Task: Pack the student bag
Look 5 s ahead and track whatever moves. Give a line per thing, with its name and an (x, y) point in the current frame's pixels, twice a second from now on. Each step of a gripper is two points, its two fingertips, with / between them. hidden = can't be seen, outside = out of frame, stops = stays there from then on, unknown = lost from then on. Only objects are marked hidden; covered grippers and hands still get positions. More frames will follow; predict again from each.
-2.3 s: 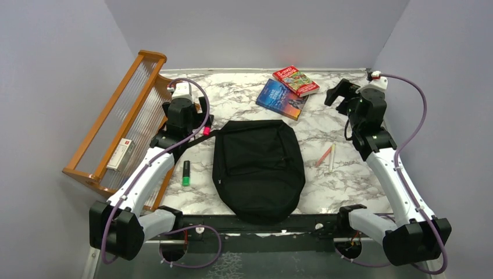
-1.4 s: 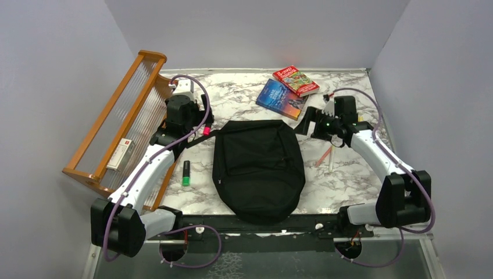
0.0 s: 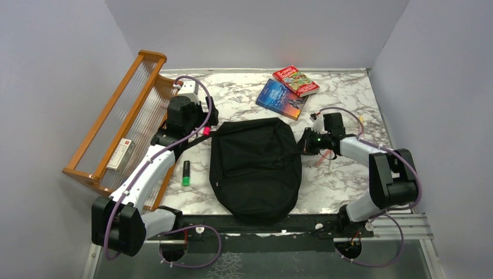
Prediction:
black backpack: (255, 168) (256, 140) (256, 129) (255, 130) (254, 131) (255, 131) (256, 131) (260, 132) (264, 130) stops
robot's left gripper: (195, 112)/(217, 111) (200, 116)/(221, 114) (205, 117)/(225, 116) (197, 127)/(217, 124) (196, 131)/(213, 124) (207, 127)/(219, 121) (222, 127)/(225, 126) (232, 121)/(232, 121) (237, 117)/(237, 117) stops
robot's right gripper: (291, 151)/(291, 151) (293, 118)/(293, 118) (289, 109)/(289, 109) (294, 103)/(302, 104) (264, 121)/(272, 123) (252, 134)/(260, 136) (251, 136)/(259, 138) (245, 138)/(252, 140) (239, 136)/(245, 139) (231, 130)/(236, 131) (229, 122)/(234, 122)

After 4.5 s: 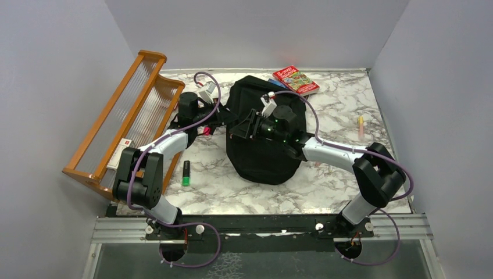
robot's right gripper: (231, 130)/(237, 131) (229, 122)/(234, 122) (229, 125)/(232, 125) (230, 125)/(230, 125) (231, 125)/(232, 125) (230, 125)/(235, 125) (231, 123)/(236, 123) (232, 124)/(234, 123) (232, 125)/(232, 125) (230, 130)/(230, 130) (229, 144)/(229, 144)

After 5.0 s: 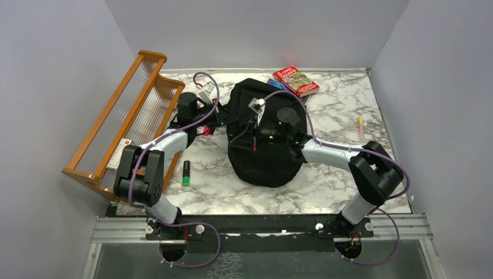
black backpack: (266, 133) (262, 127) (257, 123) (254, 124) (255, 126) (256, 127) (256, 128) (256, 128) (255, 127) (250, 129) (248, 128)
robot's left gripper: (237, 117)/(237, 117) (232, 114)/(232, 114) (223, 109)/(223, 109) (212, 108)/(221, 106) (237, 119)/(247, 127) (250, 143)/(256, 156) (255, 151)/(260, 165) (259, 152)/(262, 160) (260, 155)/(260, 155) (253, 154)/(253, 154) (250, 149)/(250, 149)
robot's right gripper: (229, 144)/(229, 144) (243, 161)/(243, 161) (262, 162)/(262, 162) (275, 155)/(275, 155) (274, 149)/(274, 149) (275, 148)/(275, 148) (275, 149)/(275, 149) (276, 149)/(276, 149) (285, 144)/(285, 144) (297, 132)/(297, 132) (298, 114)/(298, 114)

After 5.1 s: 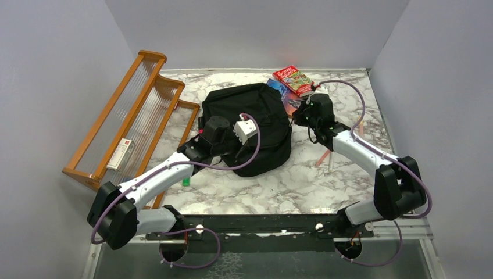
black backpack: (247, 128) (247, 128) (247, 128) (247, 128) (247, 129) (246, 133) (246, 133) (246, 132) (245, 129) (246, 134) (252, 142)
robot's left gripper: (249, 148)/(249, 148) (248, 136)/(256, 146) (257, 129)/(269, 143) (265, 128)/(277, 140) (271, 139)/(271, 139) (271, 149)/(271, 149) (270, 145)/(270, 145) (269, 141)/(269, 141) (269, 135)/(269, 135) (269, 132)/(269, 132) (272, 132)/(272, 132)
robot's right gripper: (295, 113)/(295, 113) (283, 119)/(283, 119) (282, 120)/(282, 120) (283, 122)/(283, 122) (287, 124)/(287, 124) (290, 124)/(290, 124) (289, 117)/(289, 117) (288, 113)/(288, 113) (287, 103)/(287, 103) (285, 97)/(285, 97) (299, 98)/(303, 100)

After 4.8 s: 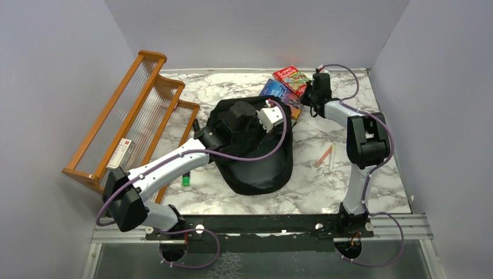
black backpack: (250, 143) (254, 141) (257, 138) (256, 135) (255, 130) (254, 129) (254, 142) (254, 153) stops
robot's left gripper: (271, 134)/(271, 134) (274, 117)/(274, 117) (271, 102)/(271, 102) (271, 98)/(271, 98) (270, 89)/(270, 89) (266, 97)/(266, 97) (250, 111)/(250, 111) (236, 121)/(236, 121) (235, 119)/(238, 120) (222, 121)/(232, 123) (215, 114)/(227, 115)
robot's right gripper: (300, 98)/(301, 98) (300, 106)/(309, 110) (282, 143)/(295, 149) (296, 151)/(300, 152) (304, 115)/(304, 115) (292, 109)/(292, 109) (290, 122)/(291, 122) (286, 121)/(295, 121) (257, 142)/(260, 142) (232, 163)/(235, 162) (232, 155)/(238, 153)

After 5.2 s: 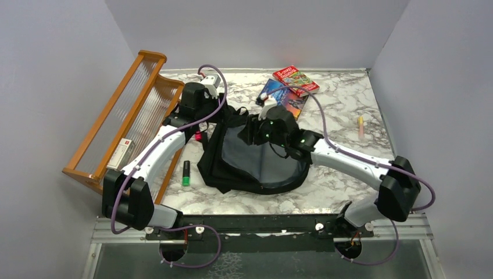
red illustrated book: (296, 81) (296, 81) (296, 81) (296, 81) (296, 81) (297, 80) (298, 79) (288, 75) (276, 70) (267, 70) (263, 74)
robot's left gripper: (222, 112)/(232, 113) (238, 113)/(248, 116) (238, 109)/(248, 112) (238, 110)/(247, 112) (238, 111)/(247, 113) (238, 111)/(248, 113) (232, 108)/(243, 110) (215, 84)/(230, 81) (222, 74)/(232, 71) (234, 77)/(242, 75) (246, 78)/(248, 77)
robot's right gripper: (240, 133)/(248, 131) (282, 102)/(296, 105) (291, 95)/(298, 107) (293, 89)/(295, 102) (299, 85)/(299, 99) (301, 85)/(300, 94) (303, 88)/(303, 90) (307, 74)/(307, 75) (300, 67)/(300, 68) (283, 80)/(283, 81) (282, 82)/(282, 83)

